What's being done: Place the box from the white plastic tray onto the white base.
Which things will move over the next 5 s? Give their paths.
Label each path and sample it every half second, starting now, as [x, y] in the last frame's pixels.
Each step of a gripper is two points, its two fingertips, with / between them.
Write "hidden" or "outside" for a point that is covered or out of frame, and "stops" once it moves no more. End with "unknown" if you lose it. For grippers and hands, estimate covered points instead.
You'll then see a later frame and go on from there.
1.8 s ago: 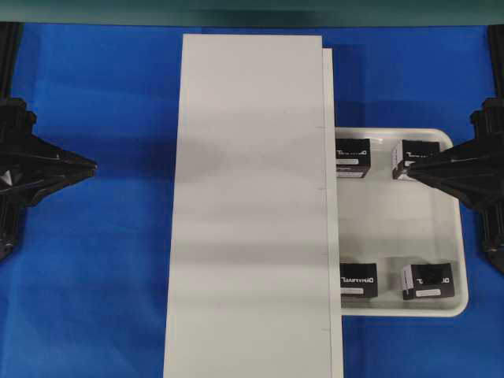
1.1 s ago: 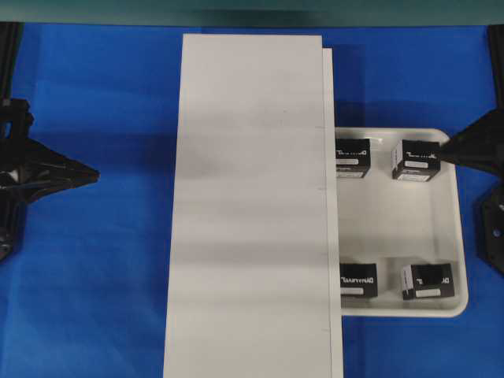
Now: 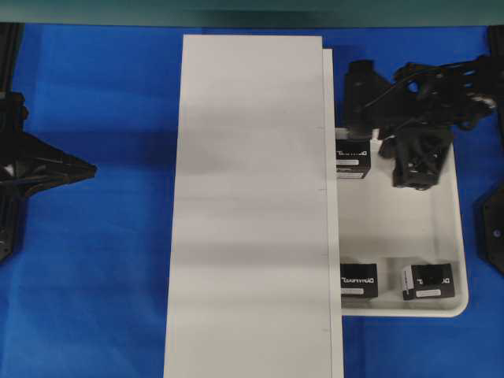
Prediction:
small black box: [350, 158] [350, 158] [350, 158] [355, 138] [361, 118] [346, 94] [317, 81] [314, 90] [309, 94] [303, 102] [305, 103]
robot's right gripper: [380, 162]/[379, 139] [355, 179]/[354, 129] [349, 183]/[348, 135] [349, 176]/[348, 147] [372, 166]/[372, 136] [341, 104]/[344, 71] [314, 102]/[315, 70] [312, 106]/[312, 75] [302, 113]/[301, 82] [300, 120]/[299, 90] [304, 122]/[303, 92]

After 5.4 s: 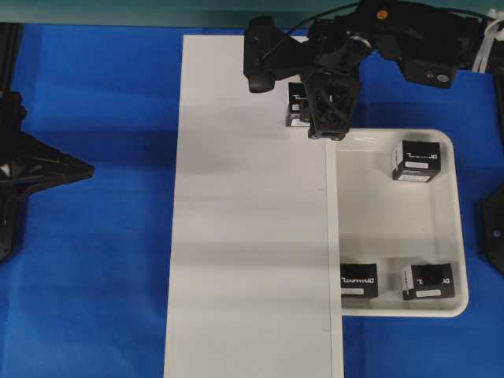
robot's left gripper: [84, 175]/[84, 175] [84, 175]/[84, 175] [84, 175]/[84, 175] [84, 175]/[84, 175] [85, 179]/[85, 179] [79, 169]/[79, 169] [80, 169]/[80, 169] [83, 169]/[83, 169] [82, 168]/[82, 168] [82, 167]/[82, 167] [76, 165]/[76, 165]
robot's right gripper: [309, 125]/[307, 95] [306, 124]/[305, 93] [306, 124]/[305, 93] [303, 131]/[301, 84] [302, 118]/[302, 63] [326, 95]/[338, 34] [393, 98]/[413, 34] [465, 127]/[479, 61] [477, 141]/[490, 75] [474, 145]/[486, 81] [472, 148]/[484, 84]

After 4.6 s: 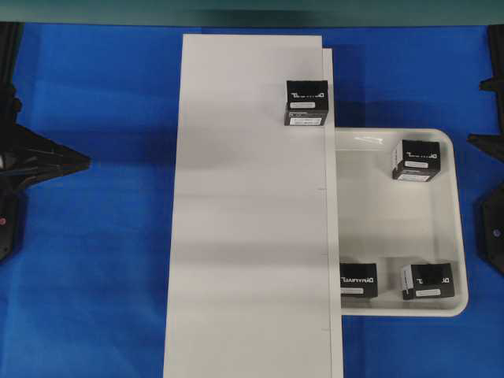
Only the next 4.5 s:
robot's left gripper: [79, 166]/[79, 166] [73, 165]/[73, 165] [67, 160]/[67, 160] [73, 162]/[73, 162] [76, 165]/[76, 165] [75, 165]/[75, 165] [75, 165]/[75, 165] [70, 161]/[70, 161] [68, 159]/[68, 159] [66, 171]/[66, 171]
robot's right gripper: [474, 146]/[486, 81] [470, 150]/[481, 87] [463, 170]/[470, 107] [462, 174]/[469, 111] [461, 183]/[466, 121] [461, 182]/[466, 119] [466, 187]/[469, 123] [469, 186]/[471, 122] [470, 187]/[472, 123] [471, 189]/[473, 126]

